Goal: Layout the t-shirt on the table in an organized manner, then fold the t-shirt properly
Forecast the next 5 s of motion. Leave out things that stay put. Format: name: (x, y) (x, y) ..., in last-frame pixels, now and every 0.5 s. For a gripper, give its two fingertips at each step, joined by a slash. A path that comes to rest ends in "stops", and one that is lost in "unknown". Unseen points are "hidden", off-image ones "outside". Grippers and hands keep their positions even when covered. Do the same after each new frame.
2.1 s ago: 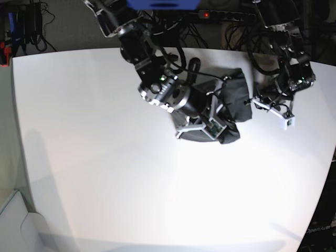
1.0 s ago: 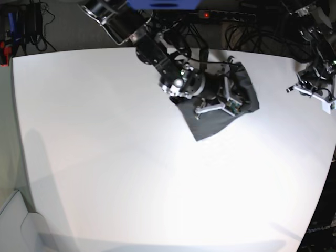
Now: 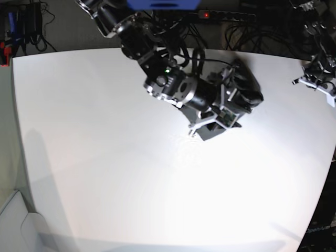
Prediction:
dark grey t-shirt: (219, 99) (219, 99) (219, 99) (219, 99) (219, 99) (219, 99) (219, 99) (219, 99) (219, 99) (218, 100) (208, 110)
robot's left gripper: (307, 85)/(307, 85) (305, 81)/(305, 81) (304, 77)/(304, 77) (304, 73)/(303, 73) (300, 71)/(300, 72) (285, 69)/(285, 69) (283, 54)/(266, 56) (266, 57)/(250, 59) (265, 77)/(250, 80) (253, 83)/(238, 87) (243, 101)/(232, 106)
robot's right gripper: (249, 107)/(241, 120) (241, 95)/(241, 96) (252, 73)/(251, 74) (247, 81)/(247, 81) (253, 101)/(253, 102) (260, 65)/(257, 77) (256, 70)/(251, 87) (233, 81)/(226, 97) (232, 79)/(226, 95) (230, 79)/(224, 95) (187, 128)/(176, 141)

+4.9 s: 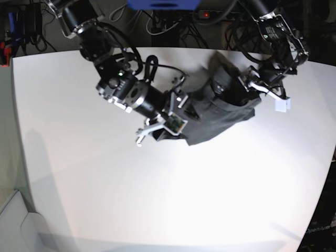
dark grey t-shirt: (213, 107) (192, 126) (163, 126) (142, 121) (139, 124) (140, 130) (143, 134) (144, 135) (144, 135) (144, 135) (141, 135)
robot's left gripper: (246, 96)/(233, 101) (217, 132)/(213, 132) (180, 150)/(177, 146) (149, 150)/(147, 145) (139, 149)/(139, 144) (144, 168)/(141, 148) (137, 199)/(130, 174) (169, 206)/(156, 183) (291, 185)/(269, 175) (327, 107)/(322, 106) (324, 116)/(321, 116)
robot's right gripper: (200, 118)/(190, 132) (141, 128)/(128, 139) (115, 131)/(102, 140) (101, 128)/(87, 136) (117, 119)/(103, 126) (122, 117)/(108, 125) (123, 117)/(109, 125) (123, 119)/(109, 126) (144, 155)/(130, 165) (156, 169)/(144, 177) (125, 172)/(119, 175)

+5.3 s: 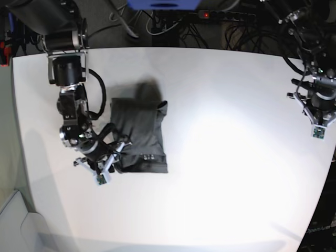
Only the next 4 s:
robot's left gripper: (317, 122)/(314, 122) (317, 121)/(315, 120) (316, 121)/(314, 120) (315, 111)/(313, 110) (315, 113)/(313, 112) (295, 101)/(295, 101) (268, 71)/(268, 71) (251, 9)/(251, 9) outside
robot's right gripper: (122, 166)/(116, 168) (132, 171)/(116, 178) (142, 152)/(141, 152) (148, 133)/(147, 134) (148, 135)/(147, 135) (120, 112)/(119, 112) (102, 49)/(101, 50) outside outside

